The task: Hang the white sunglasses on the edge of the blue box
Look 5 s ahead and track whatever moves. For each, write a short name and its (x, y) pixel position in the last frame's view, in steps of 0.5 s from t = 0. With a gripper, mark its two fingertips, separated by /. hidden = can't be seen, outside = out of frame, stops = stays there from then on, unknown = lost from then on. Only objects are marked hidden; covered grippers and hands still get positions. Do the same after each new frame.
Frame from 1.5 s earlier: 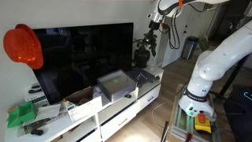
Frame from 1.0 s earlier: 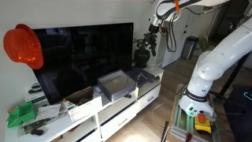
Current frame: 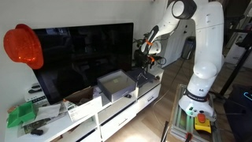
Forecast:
white sunglasses: (141, 77) (141, 77) (141, 77) (141, 77) (141, 77) (141, 77) (142, 76) (145, 75) (146, 73) (145, 74) (142, 77)
gripper: (150, 68)/(144, 69) (150, 70)/(143, 71) (149, 71)/(141, 72) (144, 74)/(139, 74) (139, 76)/(138, 76) (139, 76)/(139, 76) (140, 76)/(139, 76) (144, 74)/(143, 74) (148, 72)/(148, 72) (148, 73)/(147, 73) (147, 75)/(146, 75)

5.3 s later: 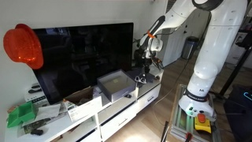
white sunglasses: (141, 80) (137, 81) (132, 82) (132, 84) (131, 86) (131, 89) (130, 89) (129, 90) stops
gripper: (145, 79)/(144, 79) (141, 81)/(141, 81) (138, 82)/(138, 82) (139, 86)/(139, 87) (138, 88)/(138, 89) (136, 90)/(136, 90) stops

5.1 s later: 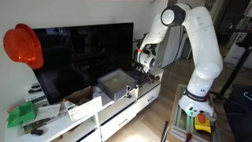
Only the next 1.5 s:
gripper: (136, 88)/(136, 89) (140, 80)/(138, 83) (144, 80)/(142, 84) (142, 74)/(139, 79)

